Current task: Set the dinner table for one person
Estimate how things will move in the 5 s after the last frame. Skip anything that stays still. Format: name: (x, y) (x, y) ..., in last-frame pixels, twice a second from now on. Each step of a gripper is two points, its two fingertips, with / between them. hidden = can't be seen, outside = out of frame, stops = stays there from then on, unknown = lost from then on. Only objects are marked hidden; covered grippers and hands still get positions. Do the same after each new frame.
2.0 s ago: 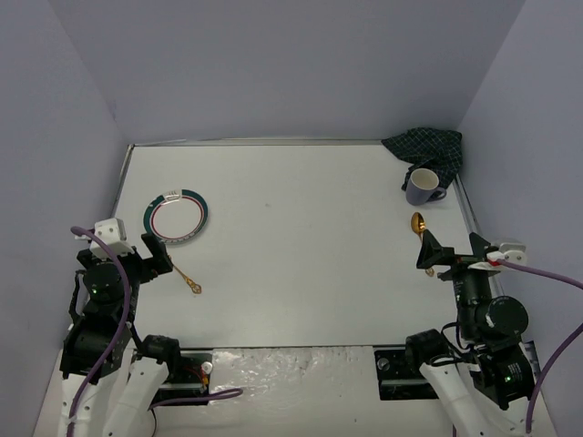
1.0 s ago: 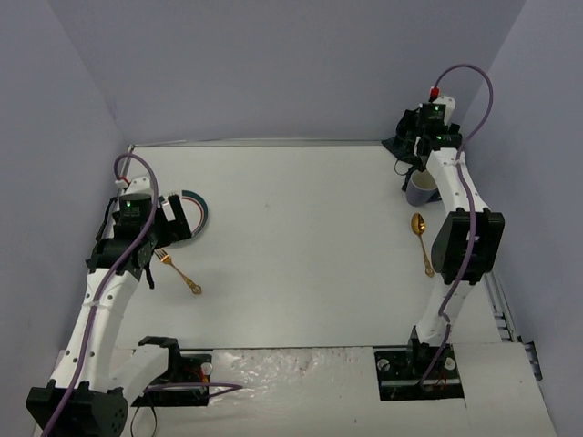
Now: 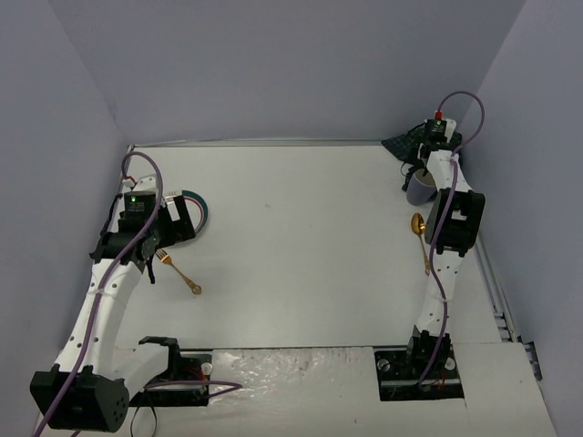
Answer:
dark green plaid cloth: (426, 155) (422, 154) (378, 167) (276, 200) (278, 227) (279, 234) (279, 234) (279, 234) (280, 235) (283, 238) (294, 244)
robot's left gripper: (159, 237)/(191, 228) (159, 237)/(191, 228) (158, 237)/(191, 227) (161, 241)/(193, 230) (199, 261)/(227, 250) (220, 255)/(245, 245) (184, 262)/(209, 248) (174, 274)/(200, 258) (175, 276)/(202, 259) (181, 277)/(209, 262) (206, 252)/(234, 241)
robot's right gripper: (416, 161)/(435, 167) (420, 158)/(420, 158) (374, 111)/(374, 111) (297, 204)/(301, 200) (310, 263)/(332, 249) (294, 256)/(311, 246) (242, 248)/(252, 235) (240, 242)/(246, 234) (244, 236)/(248, 231) (249, 232)/(249, 232) (316, 203)/(316, 203)

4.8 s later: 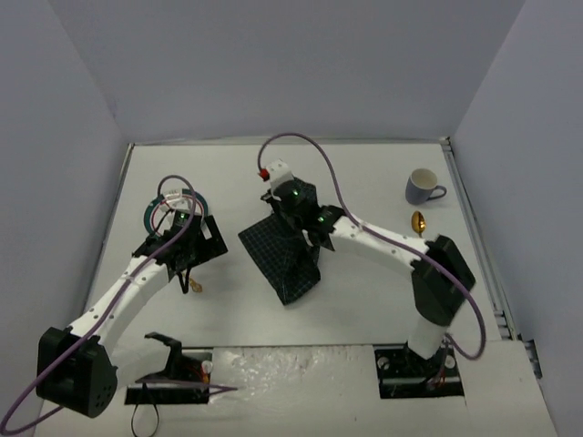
dark green plaid cloth: (287, 242) (308, 248) (321, 252) (321, 252) (321, 252) (322, 255) (323, 255) (323, 254) (323, 253) (302, 244) (287, 239)
robot's left gripper: (195, 261)/(223, 249) (227, 246)/(253, 238) (243, 241)/(267, 235) (272, 238)/(296, 242) (230, 236)/(257, 238) (215, 246)/(242, 246) (202, 264)/(229, 260) (233, 278)/(258, 274) (276, 262)/(289, 259) (247, 239)/(257, 235) (235, 238)/(245, 235)
robot's right gripper: (280, 206)/(280, 206) (363, 248)/(366, 249) (360, 259)/(381, 266) (362, 257)/(383, 264) (358, 271)/(364, 273) (316, 230)/(316, 230) (243, 220)/(256, 219) (303, 224)/(326, 223) (365, 251)/(383, 256) (331, 245)/(345, 248) (326, 188)/(338, 189)

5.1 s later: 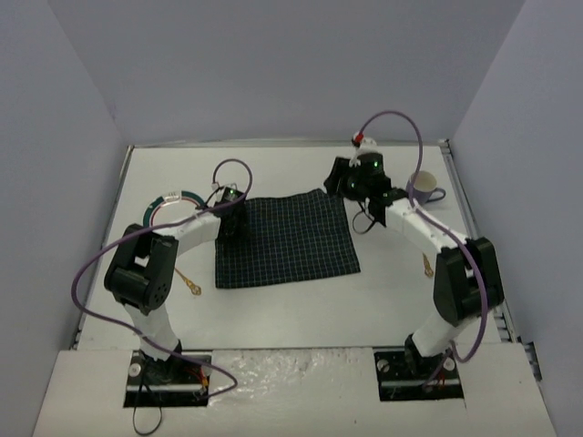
dark green plaid cloth: (287, 239) (286, 238) (286, 238) (286, 237) (288, 236) (288, 234) (288, 235) (291, 233) (292, 232) (292, 231) (292, 223)
robot's left gripper: (235, 238)/(245, 235) (235, 236)/(246, 234) (236, 236)/(246, 234) (236, 236)/(246, 234) (235, 235)/(245, 233) (237, 233)/(247, 230) (238, 232)/(248, 230) (241, 227)/(251, 224) (242, 217)/(257, 212) (246, 196)/(252, 195) (240, 198)/(242, 197)
robot's right gripper: (326, 183)/(337, 184) (326, 196)/(331, 196) (328, 188)/(333, 187) (331, 189)/(333, 189) (343, 187)/(343, 187) (343, 179)/(361, 179) (327, 231)/(341, 235) (338, 238)/(351, 244) (344, 204)/(359, 207) (338, 199)/(346, 200) (339, 195)/(346, 195)

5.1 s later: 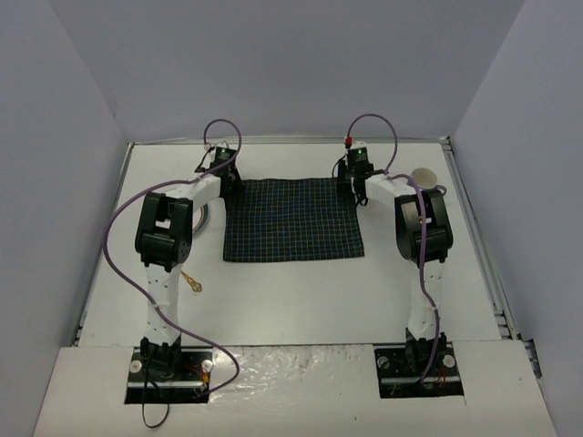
white plate with green rim: (176, 217) (176, 217) (176, 217) (176, 217) (176, 217) (176, 217) (176, 217) (176, 217) (176, 217) (178, 212) (194, 209)
robot's left gripper: (238, 193)/(240, 192) (240, 188)/(243, 187) (231, 189)/(239, 185) (232, 220)/(241, 217) (236, 229)/(242, 227) (236, 226)/(245, 223) (198, 193)/(224, 178) (163, 260)/(179, 235) (175, 252)/(185, 230) (179, 237)/(181, 232) (175, 225)/(175, 225)
robot's right gripper: (341, 189)/(347, 189) (344, 183)/(351, 183) (354, 177)/(365, 177) (349, 238)/(357, 240) (353, 247)/(358, 249) (356, 243)/(364, 245) (355, 207)/(380, 210) (361, 229)/(388, 226) (360, 234)/(386, 231) (359, 236)/(385, 233) (357, 238)/(383, 235)

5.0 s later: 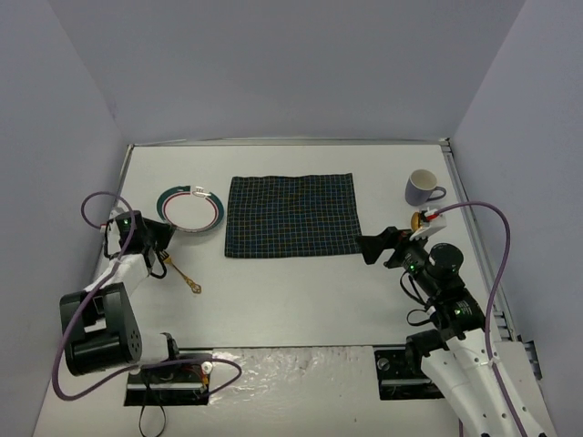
white plate with green rim: (190, 209) (246, 204) (284, 202) (295, 205) (291, 208) (293, 213) stops
robot's left gripper: (175, 226)/(175, 226) (200, 207)/(200, 207) (266, 211)/(266, 211) (270, 213)/(270, 213) (268, 217)/(268, 217) (270, 224)/(271, 221) (256, 222)/(269, 207) (206, 194)/(236, 187) (174, 215)/(206, 209) (169, 215)/(201, 208) (168, 215)/(200, 208)
robot's right gripper: (358, 238)/(384, 235) (357, 239)/(383, 236) (358, 241)/(384, 238) (358, 244)/(384, 241) (358, 245)/(384, 242) (358, 245)/(384, 242) (368, 229)/(397, 232) (392, 197)/(426, 203) (405, 174)/(435, 173) (406, 184)/(429, 177) (403, 182)/(417, 176)

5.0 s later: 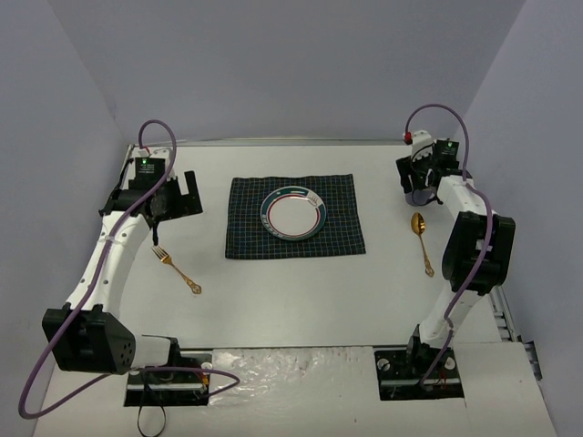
blue-grey mug: (423, 188) (423, 188) (423, 188) (418, 185) (386, 181) (352, 177) (346, 175) stops
robot's right gripper: (403, 181)/(419, 174) (405, 181)/(414, 177) (406, 185)/(410, 183) (403, 184)/(403, 183) (341, 152)/(342, 152) (337, 168)/(337, 168) (334, 161)/(335, 161) (329, 165)/(330, 165) (329, 167)/(329, 167) (323, 166)/(335, 164) (335, 151)/(367, 146)

